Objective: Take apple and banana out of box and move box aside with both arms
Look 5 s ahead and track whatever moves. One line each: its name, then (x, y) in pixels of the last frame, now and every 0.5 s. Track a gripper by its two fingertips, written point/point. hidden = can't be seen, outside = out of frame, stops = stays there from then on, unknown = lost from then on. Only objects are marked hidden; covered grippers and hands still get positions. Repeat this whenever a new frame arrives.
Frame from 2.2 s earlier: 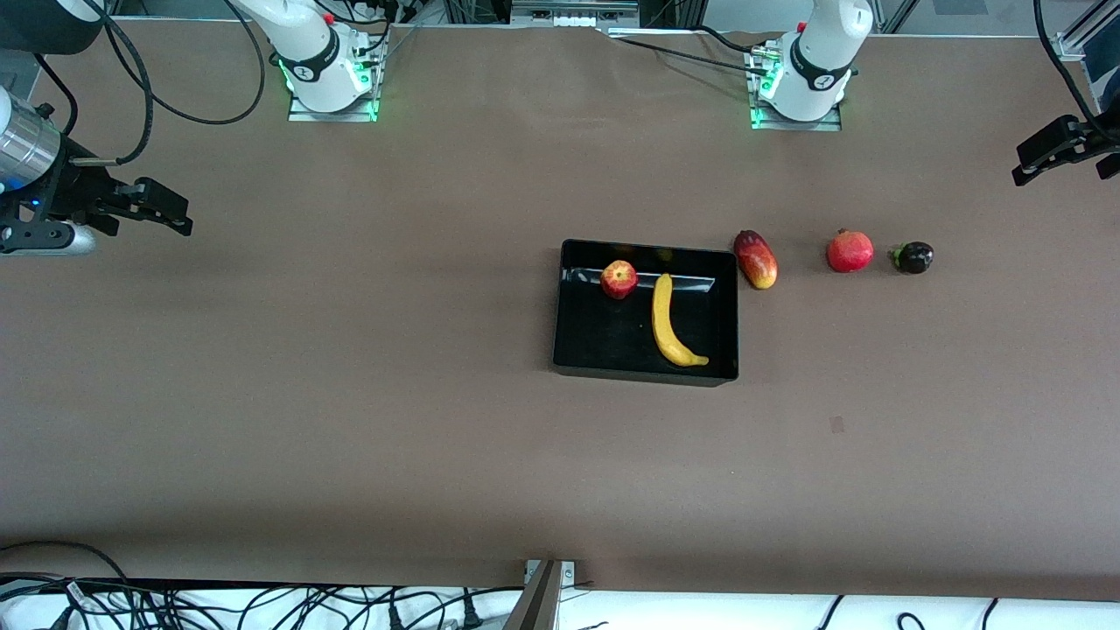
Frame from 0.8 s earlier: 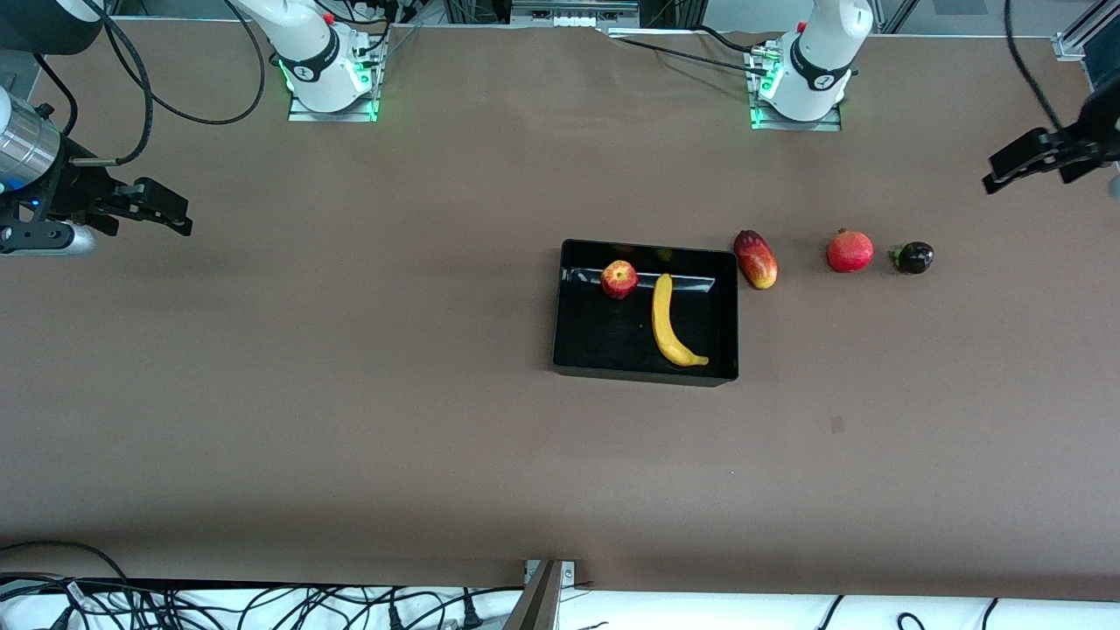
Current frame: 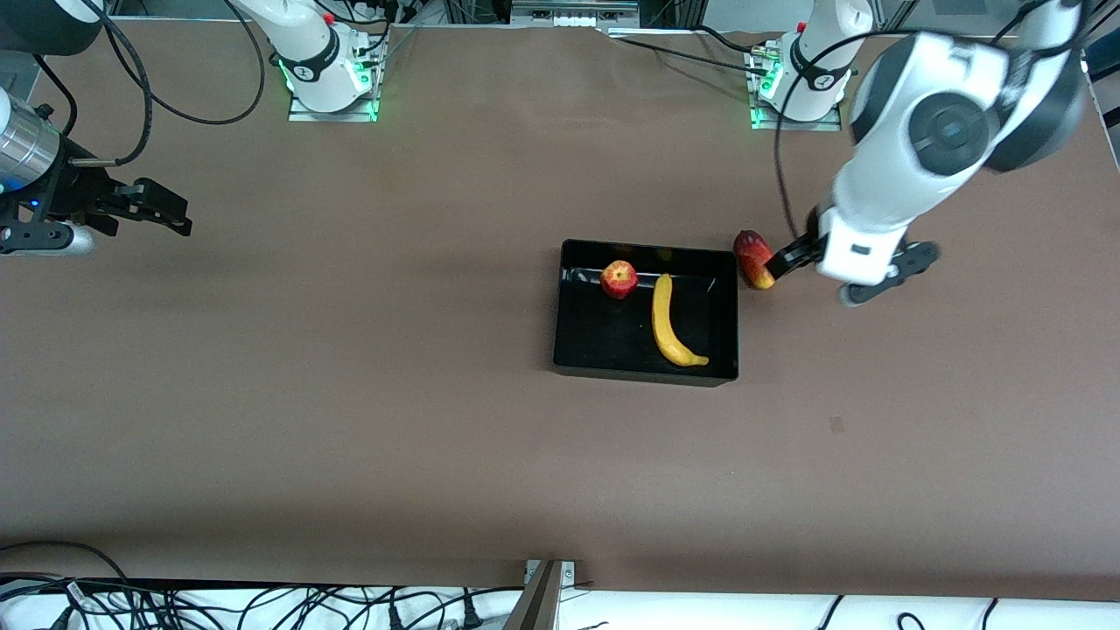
red-yellow apple: (618, 278) (618, 278) (618, 278) hidden hidden hidden hidden (803, 299) (821, 340) (839, 380) (842, 387)
robot's left gripper: (777, 272)/(827, 243) (681, 295)/(724, 269) (628, 298)/(669, 276) (596, 287)/(637, 268) (592, 286)/(630, 269) (597, 285)/(624, 272) (648, 276)/(680, 263) (781, 300)/(817, 294) (831, 357)/(864, 354) (821, 383)/(852, 380) (801, 349)/(851, 343)

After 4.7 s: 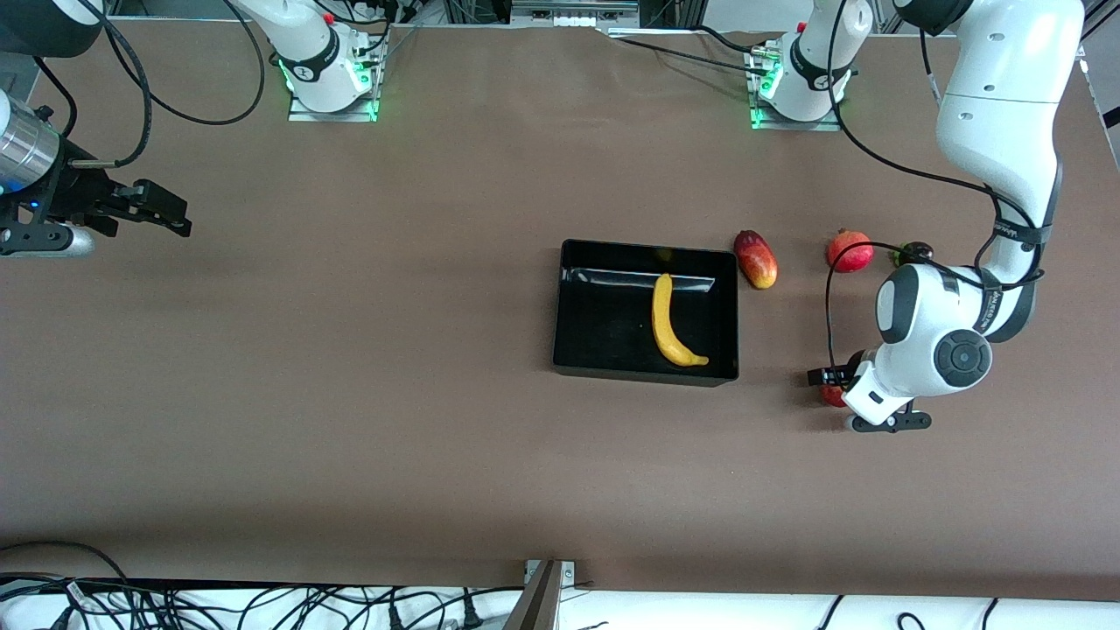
yellow banana: (672, 324) (672, 324) (672, 324) (672, 324) (693, 313) (742, 288) (791, 279) (841, 316) (891, 352) (919, 373) (919, 373)
robot's left gripper: (818, 379)/(859, 376) (748, 323)/(800, 312) (651, 328)/(695, 314) (649, 343)/(690, 326) (656, 335)/(669, 330) (679, 283)/(682, 282) (800, 286)/(804, 285) (938, 331)/(942, 332) (918, 373)/(922, 373) (902, 378)/(927, 380) (910, 363)/(964, 366)
robot's right gripper: (118, 230)/(185, 230) (118, 230)/(185, 231) (117, 230)/(184, 231) (117, 230)/(184, 231) (117, 230)/(184, 231) (119, 231)/(186, 230) (154, 251)/(220, 248) (212, 269)/(273, 264) (378, 288)/(432, 288) (487, 298)/(535, 303) (523, 296)/(570, 302)

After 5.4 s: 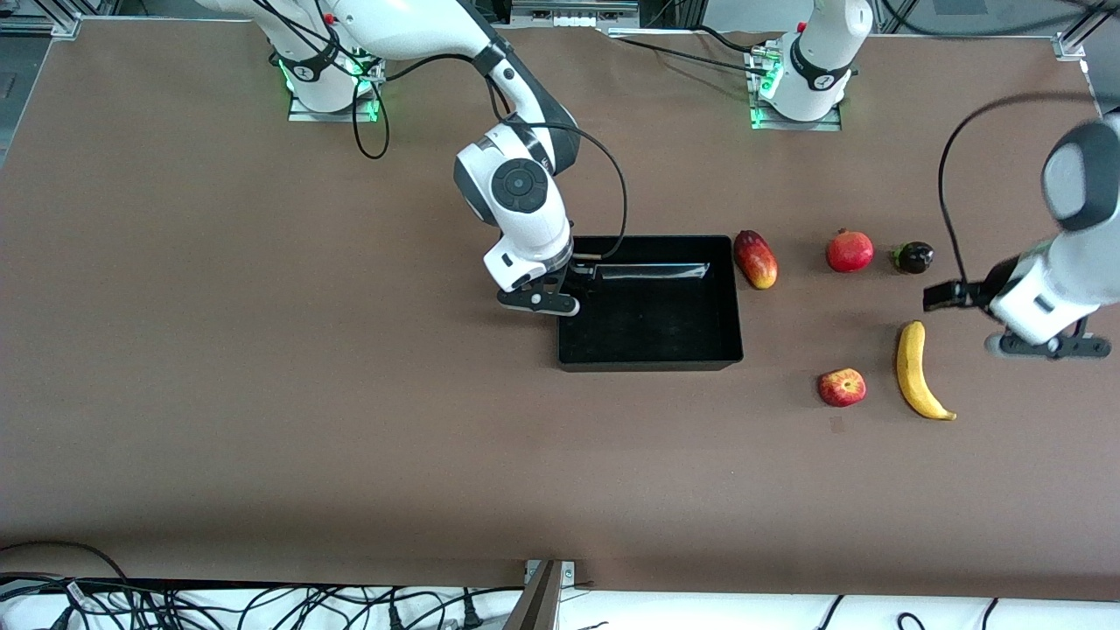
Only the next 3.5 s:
black plastic box: (649, 303) (650, 303) (606, 319) (472, 333) (380, 338) (356, 330) stops
robot's left gripper: (929, 306)/(988, 307) (951, 193)/(1024, 200) (967, 148)/(1044, 154) (971, 141)/(1048, 147) (967, 141)/(1044, 146) stops
robot's right gripper: (538, 286)/(585, 292) (555, 286)/(582, 289) (531, 302)/(533, 302) (376, 324)/(378, 324) (278, 330)/(279, 330) (280, 318)/(282, 318) (247, 315)/(281, 314) (176, 258)/(234, 253)

